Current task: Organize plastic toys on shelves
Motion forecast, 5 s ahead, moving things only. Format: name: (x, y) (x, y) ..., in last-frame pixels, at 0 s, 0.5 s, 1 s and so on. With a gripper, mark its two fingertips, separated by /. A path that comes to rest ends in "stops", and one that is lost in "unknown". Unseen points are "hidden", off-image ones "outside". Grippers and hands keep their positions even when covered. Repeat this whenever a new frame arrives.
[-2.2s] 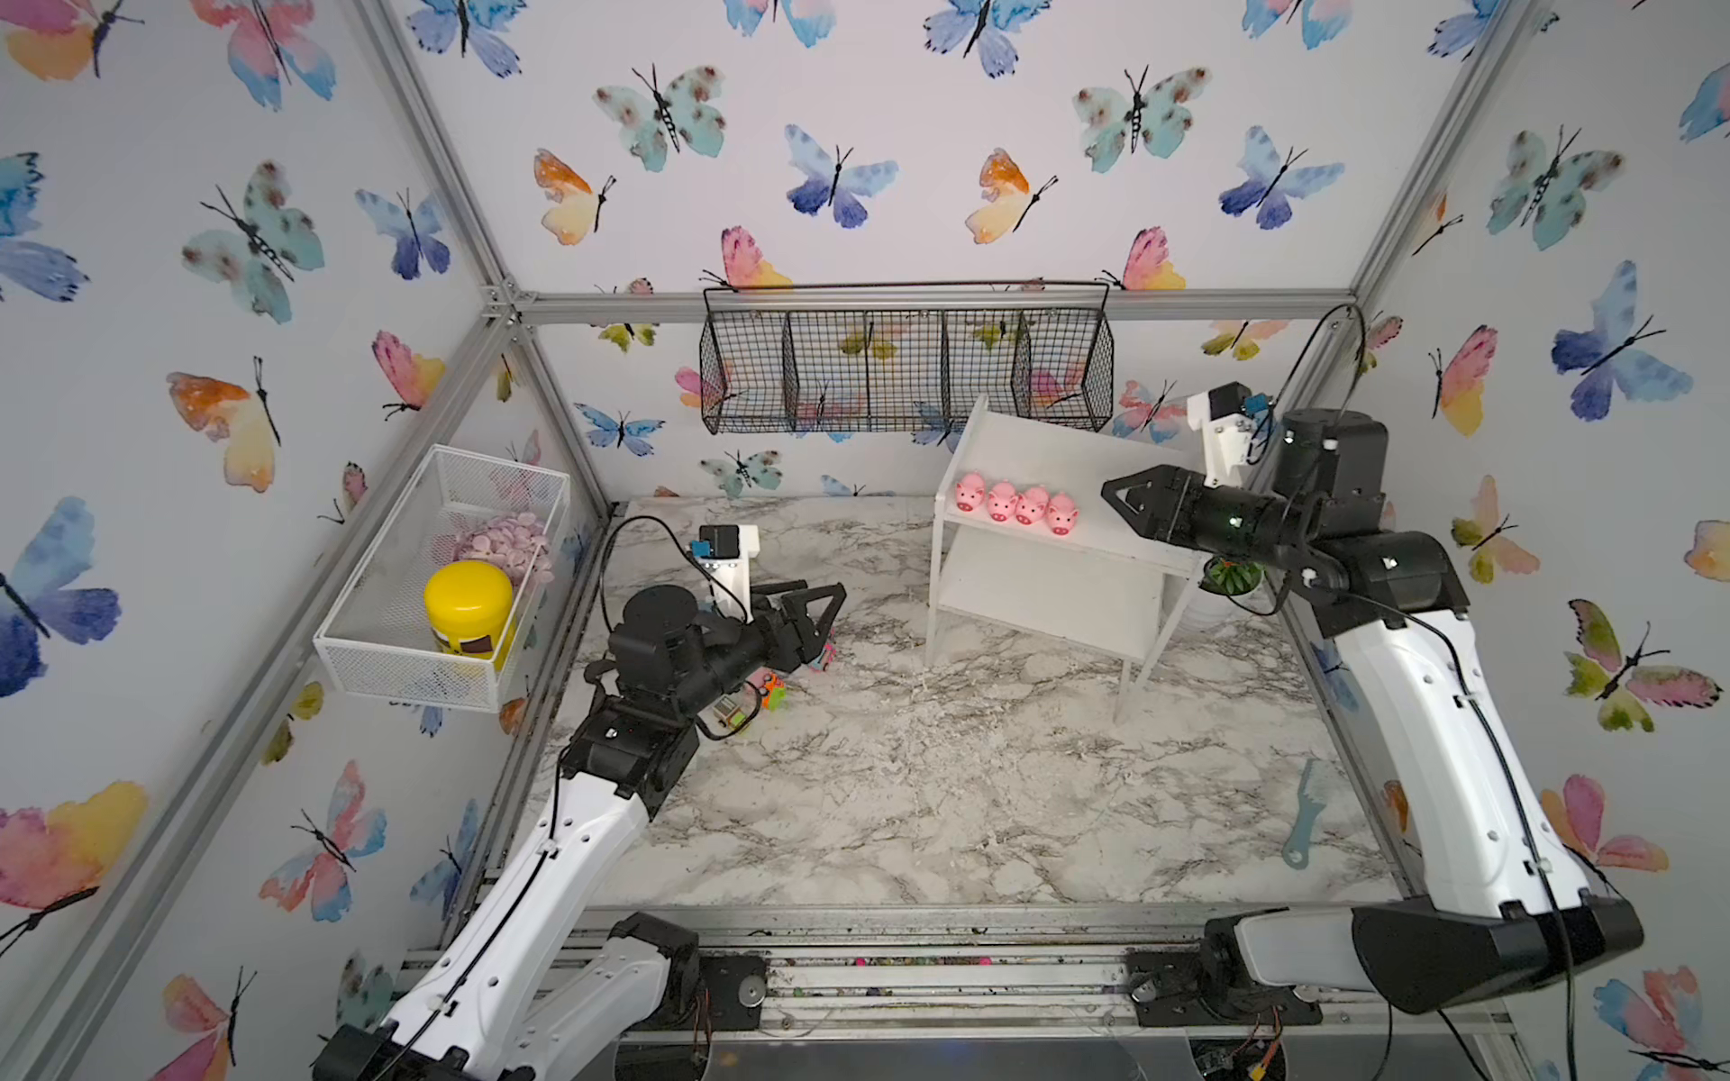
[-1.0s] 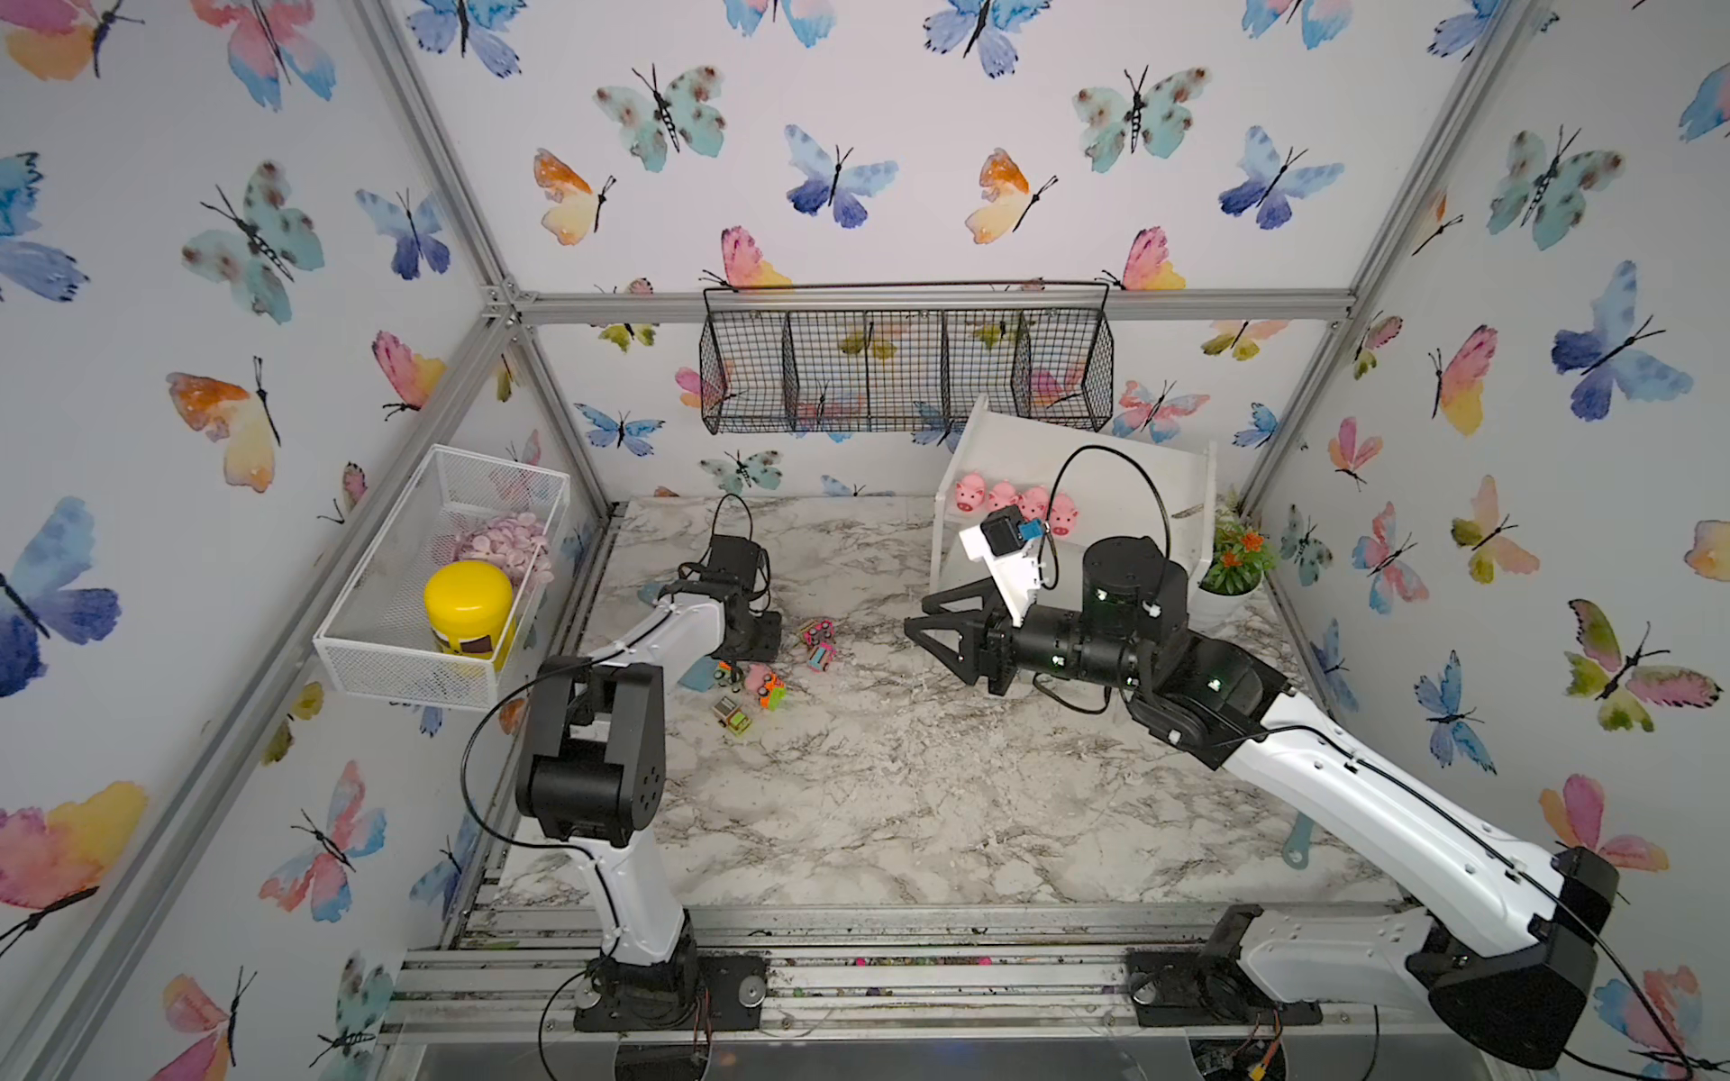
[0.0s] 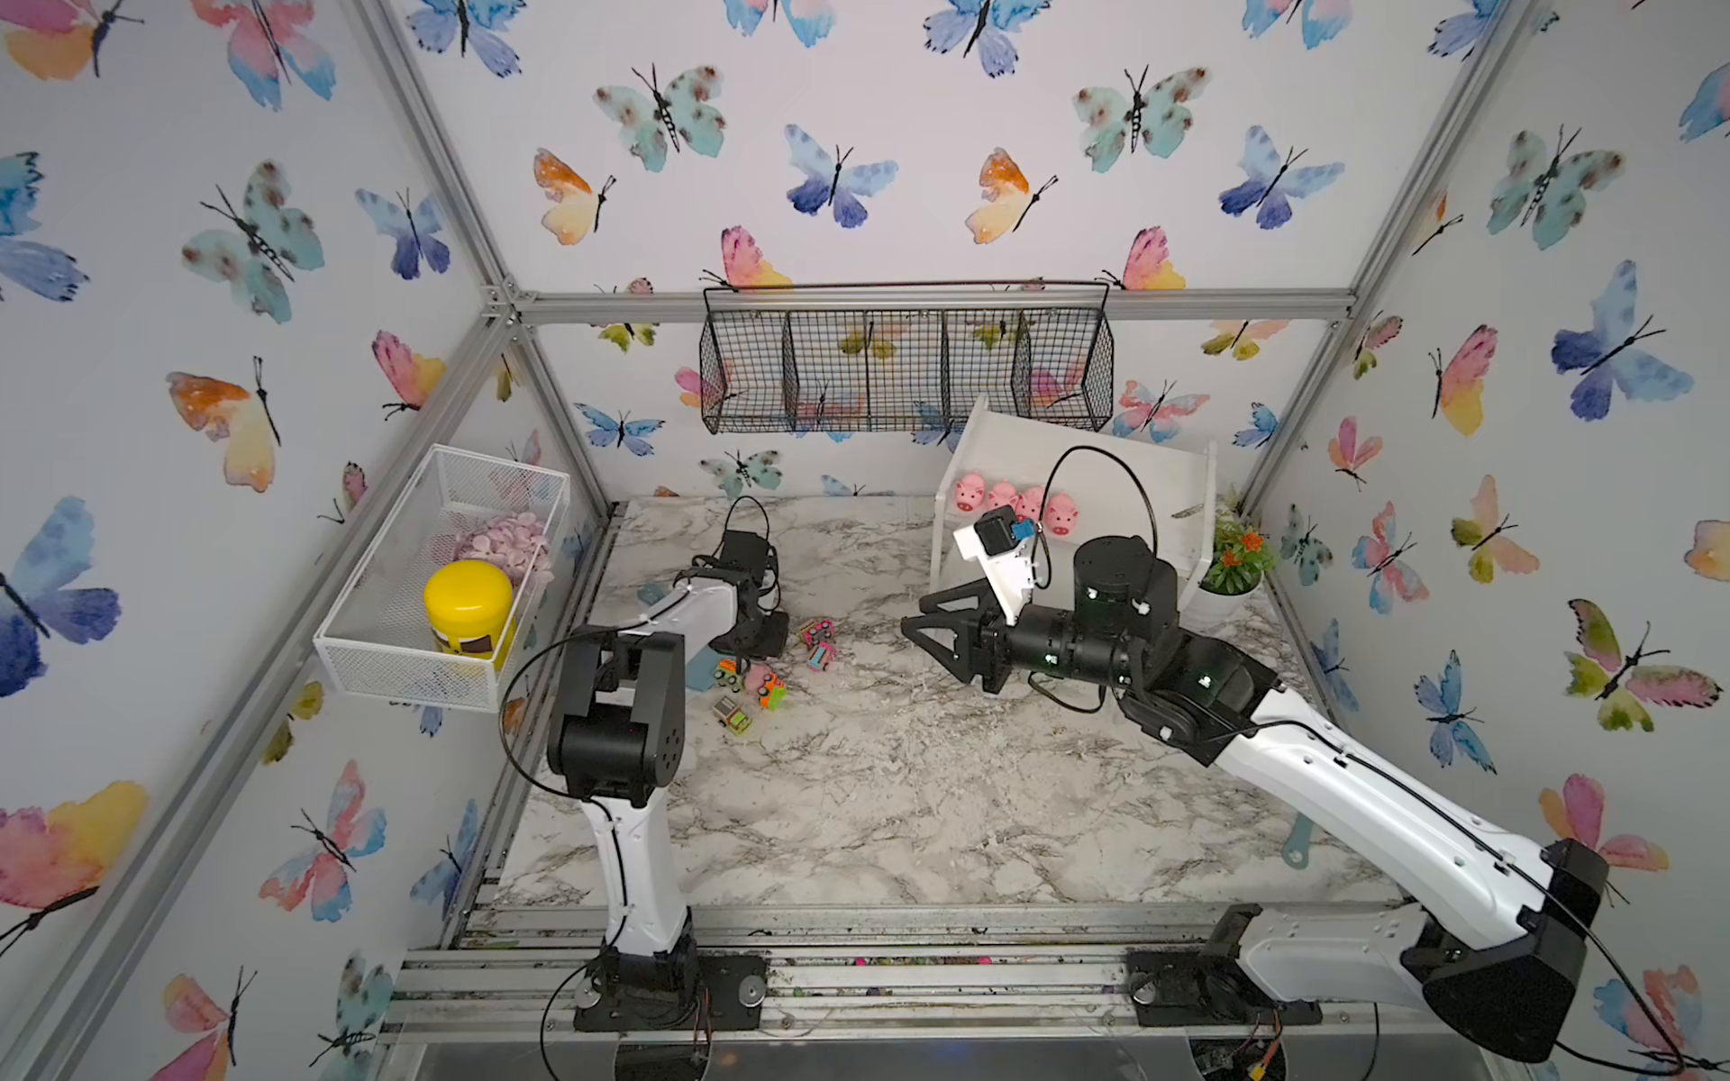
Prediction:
pink toy pig: hidden (805, 611) (911, 622) (943, 619) (946, 613) (946, 607) (949, 583) stops
robot's left gripper: (765, 647)/(768, 648) (798, 610)/(801, 611) (897, 618)/(899, 619) (933, 619)/(934, 621) (938, 617)/(939, 619) (933, 607)/(940, 615) (843, 595)/(881, 671) (907, 575)/(936, 641) (923, 570)/(947, 623) (933, 566)/(950, 601) (942, 588)/(944, 593)
robot's right gripper: (902, 627)/(920, 606) (942, 613)/(965, 591) (960, 579)/(970, 565) (966, 604)/(968, 585) (951, 623)/(955, 604) (950, 610)/(951, 607) (967, 576)/(966, 574) stops

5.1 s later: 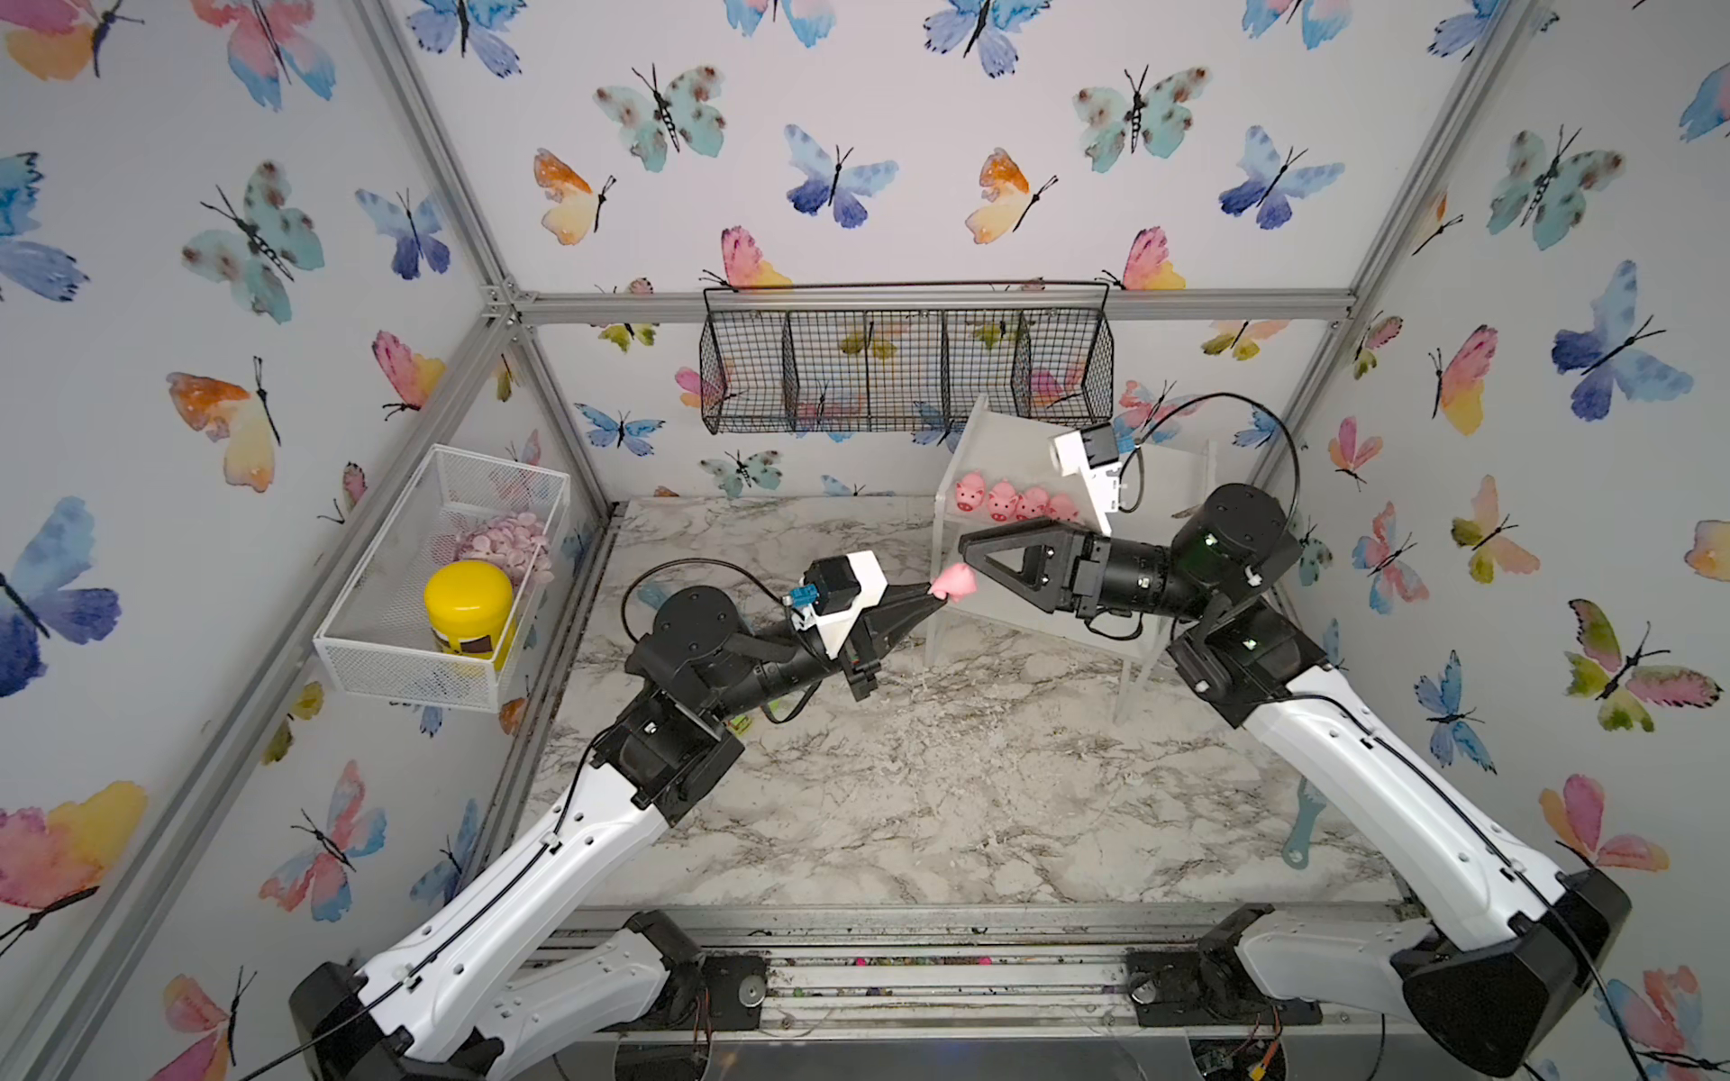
pink toy pig: (951, 581) (1035, 554) (1122, 527) stops
robot's left gripper: (940, 587)/(942, 592) (1020, 563)/(1022, 565) (1106, 538)/(1110, 540) (1111, 524)/(1122, 527) (1102, 531)/(1121, 536) (1097, 531)/(1134, 542) (1014, 525)/(1075, 548) (841, 596)/(886, 604) stops
robot's right gripper: (969, 552)/(964, 544) (1246, 453)/(1285, 471) (1309, 491)/(1353, 516) (1300, 507)/(1344, 530) (1286, 512)/(1329, 535) (1274, 515)/(1316, 536) (1187, 489)/(1231, 501) (1135, 482)/(1155, 496) (1157, 495)/(1175, 519) (1138, 509)/(1153, 530) (1128, 512)/(1138, 527)

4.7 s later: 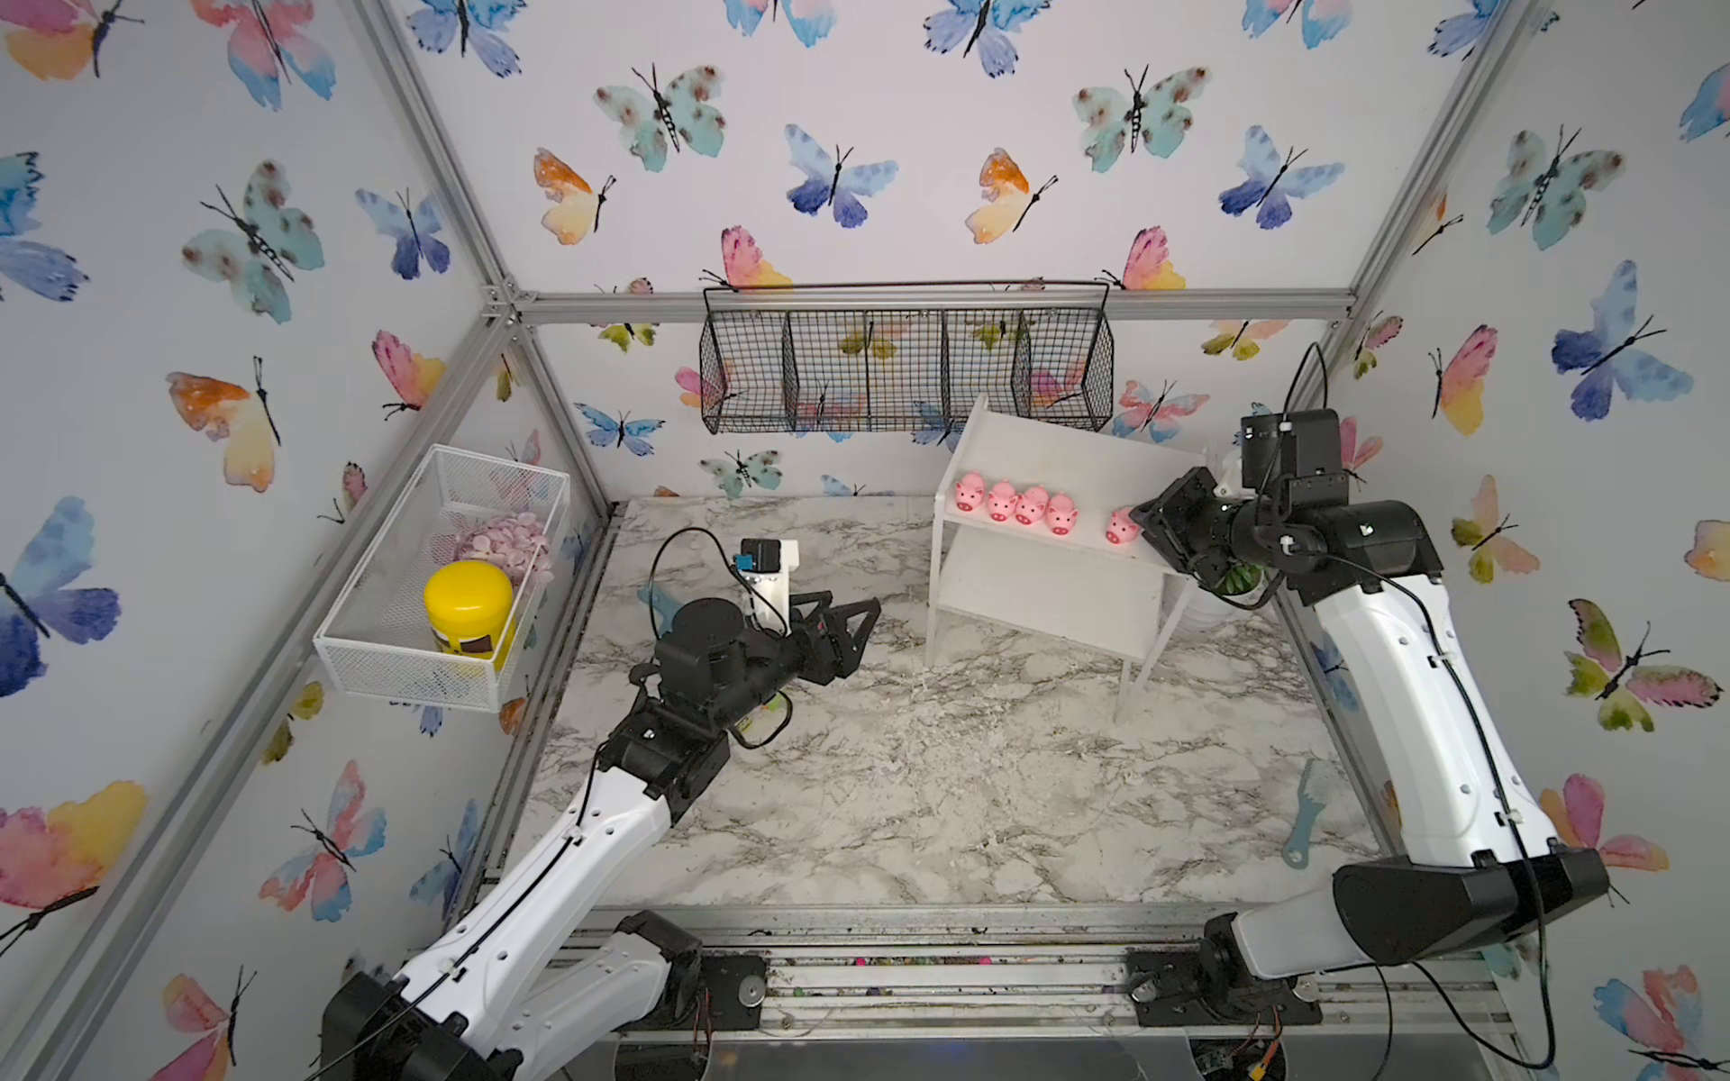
pink toy pig: (1122, 524) (1119, 523) (1115, 520) (1104, 522) (1094, 524) stops
robot's left gripper: (830, 596)/(876, 605) (830, 596)/(876, 605) (830, 597)/(876, 606) (830, 597)/(877, 606) (829, 593)/(876, 603) (829, 593)/(876, 603) (829, 592)/(876, 602) (815, 594)/(866, 605) (760, 657)/(806, 651) (750, 649)/(773, 643) (741, 667)/(765, 664)
robot's right gripper: (1131, 513)/(1143, 531) (1129, 515)/(1136, 524) (1128, 508)/(1132, 511) (1113, 511)/(1118, 515) (1096, 512)/(1102, 517) (1092, 511)/(1103, 519) (1093, 507)/(1106, 517) (1102, 488)/(1127, 503) (1105, 494)/(1117, 488) (1051, 527)/(1059, 513) (1038, 529)/(1046, 517)

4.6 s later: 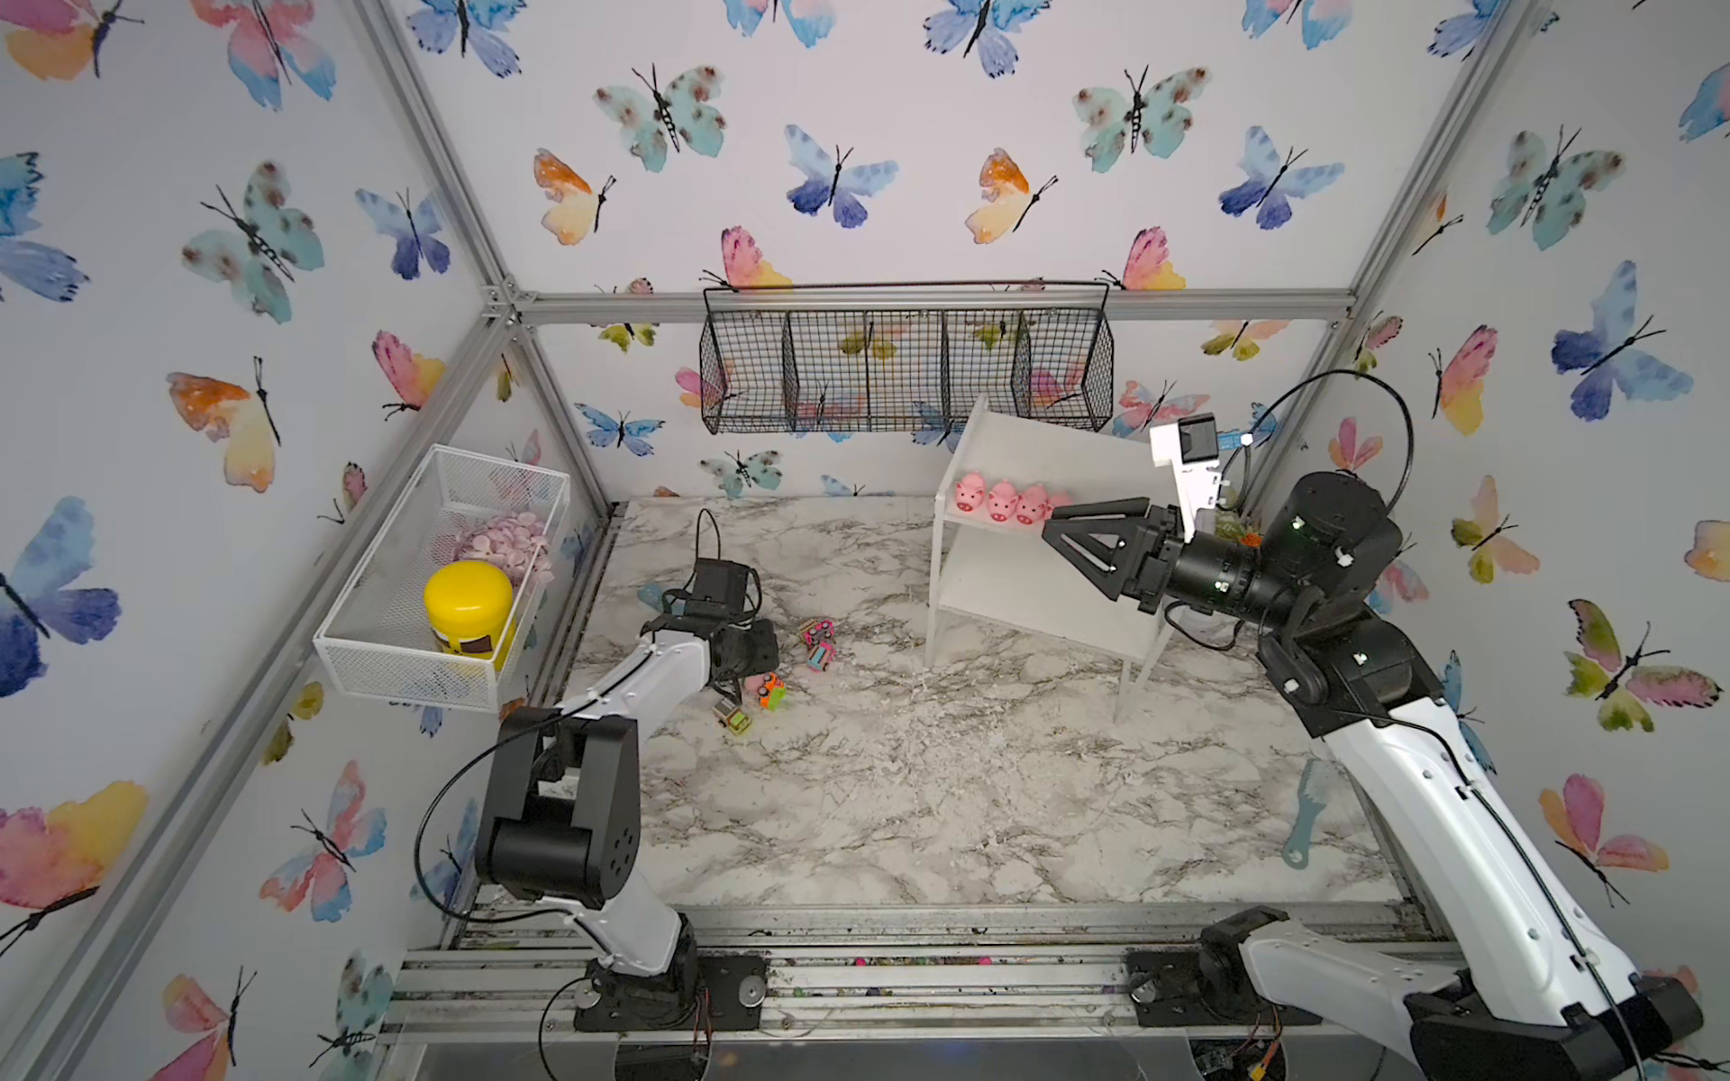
pink toy pig: (757, 676) (757, 676) (755, 676) (750, 675) (773, 651) (835, 597) (892, 548) (933, 516) (946, 505) (942, 499) (941, 553)
robot's left gripper: (744, 656)/(768, 651) (744, 666)/(766, 664) (749, 665)/(768, 663) (736, 667)/(755, 662) (753, 663)/(758, 662) (773, 607)/(776, 606) (887, 524)/(888, 526) (913, 491)/(914, 492) (925, 483)/(926, 483) stops
robot's right gripper: (1047, 528)/(1055, 515) (1038, 530)/(1046, 518) (1033, 533)/(1041, 520) (1029, 534)/(1037, 522) (1022, 533)/(1029, 521) (1020, 531)/(1027, 519) (1016, 535)/(1014, 526) (1003, 551)/(992, 535) (952, 545)/(950, 523) (947, 522)/(948, 510) (944, 516)/(945, 513)

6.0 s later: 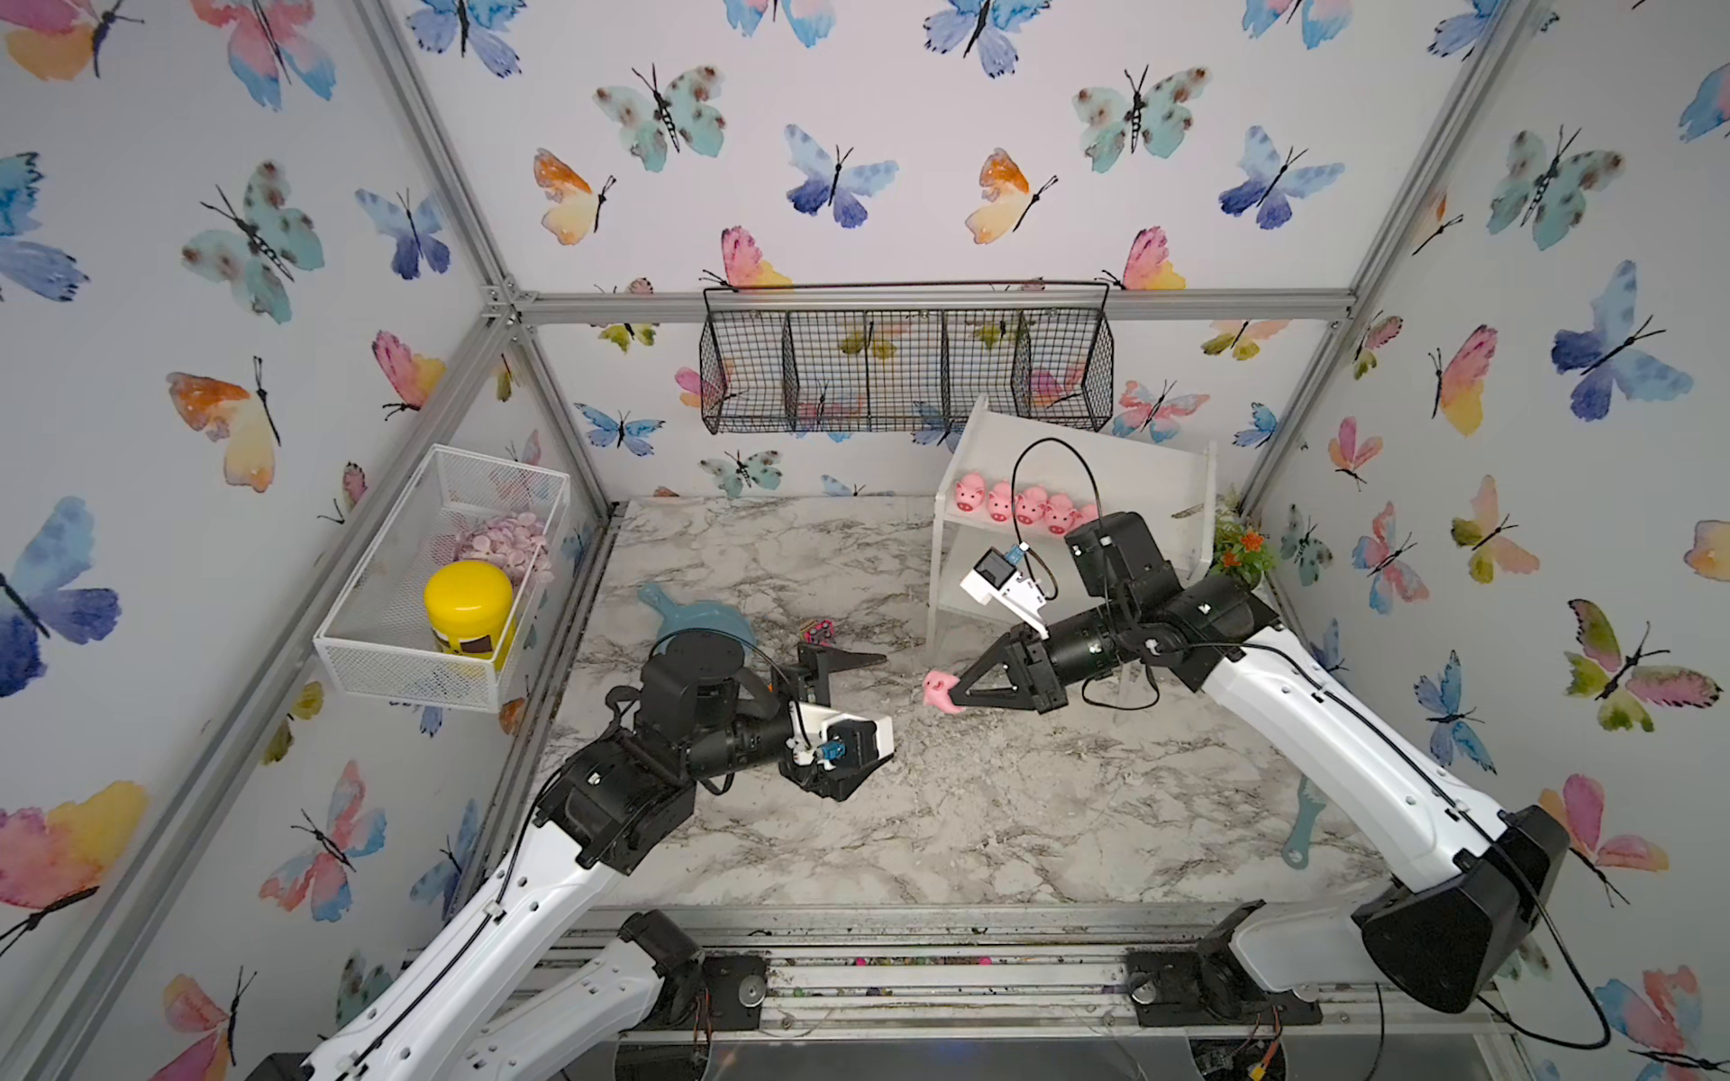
pink toy pig: (943, 692) (935, 711) (928, 720) (927, 722) (932, 680) (1045, 591) (1134, 532) (1144, 531) stops
robot's left gripper: (884, 661)/(891, 752) (915, 690)/(913, 750) (919, 705)/(917, 736) (918, 720)/(917, 725) (916, 696)/(917, 701) (1052, 602)/(1055, 606) (1135, 536)/(1139, 537) (1137, 530)/(1146, 531) (1128, 538)/(1155, 544) (1113, 551)/(1162, 567) (902, 560)/(968, 592)
robot's right gripper: (953, 698)/(953, 696) (948, 718)/(948, 717) (937, 727)/(937, 726) (935, 724)/(936, 717) (985, 619)/(1003, 587) (1223, 506)/(1265, 525) (1310, 518)/(1350, 547) (1302, 518)/(1342, 546) (1305, 526)/(1344, 553) (1269, 526)/(1314, 547) (1109, 466)/(1154, 469)

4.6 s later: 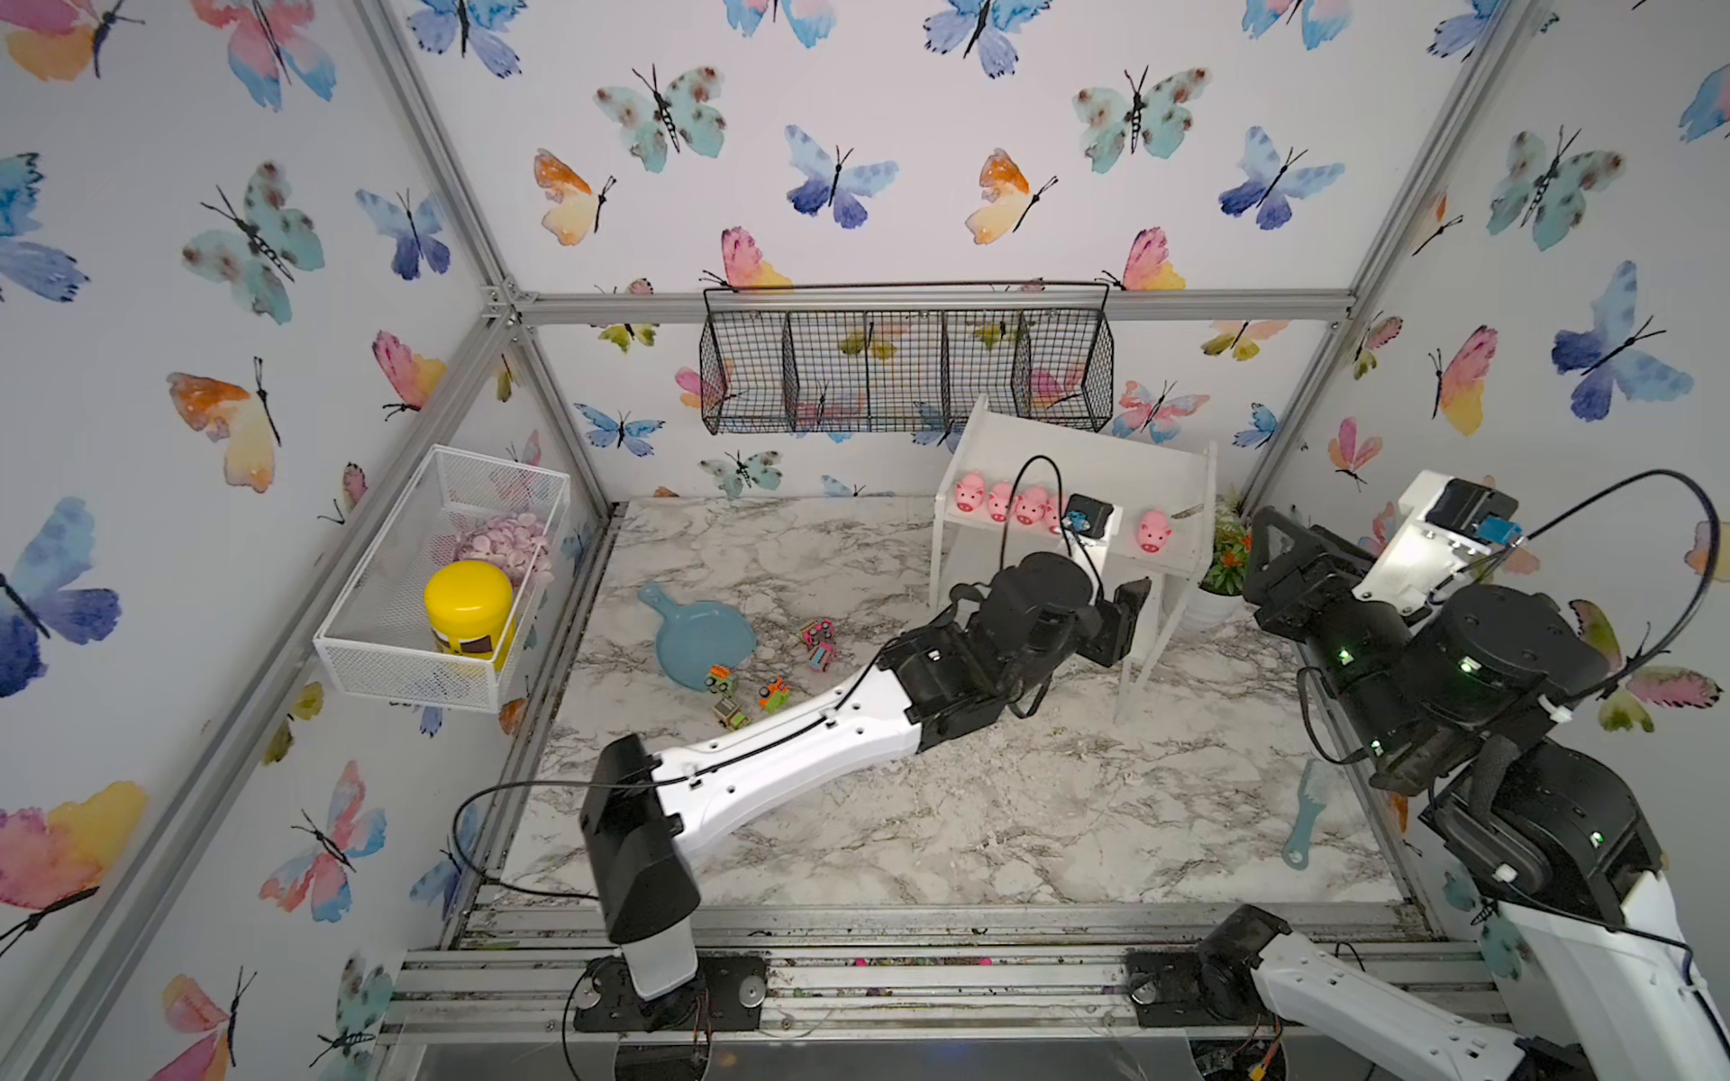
pink toy pig: (1151, 532) (1151, 535) (1151, 535) (1149, 535) (1144, 535) (1130, 537) (1121, 535) (1114, 532) (1114, 530) (1116, 527) hidden
robot's left gripper: (1091, 561)/(1145, 581) (869, 581)/(932, 607) (824, 620)/(885, 637) (815, 617)/(876, 632) (812, 616)/(874, 632) (810, 614)/(872, 630) (810, 614)/(872, 630) (807, 613)/(869, 628) (805, 612)/(868, 627) (786, 612)/(850, 626) (761, 637)/(817, 636)
robot's right gripper: (1250, 511)/(1297, 528) (1112, 470)/(1150, 477) (1158, 482)/(1185, 492) (1151, 511)/(1180, 521) (1148, 519)/(1158, 522) (1136, 520)/(1142, 523) (1129, 524)/(1135, 528) (1123, 516)/(1131, 523) (1119, 513)/(1137, 526) (1139, 487)/(1168, 501) (1036, 521)/(1045, 512)

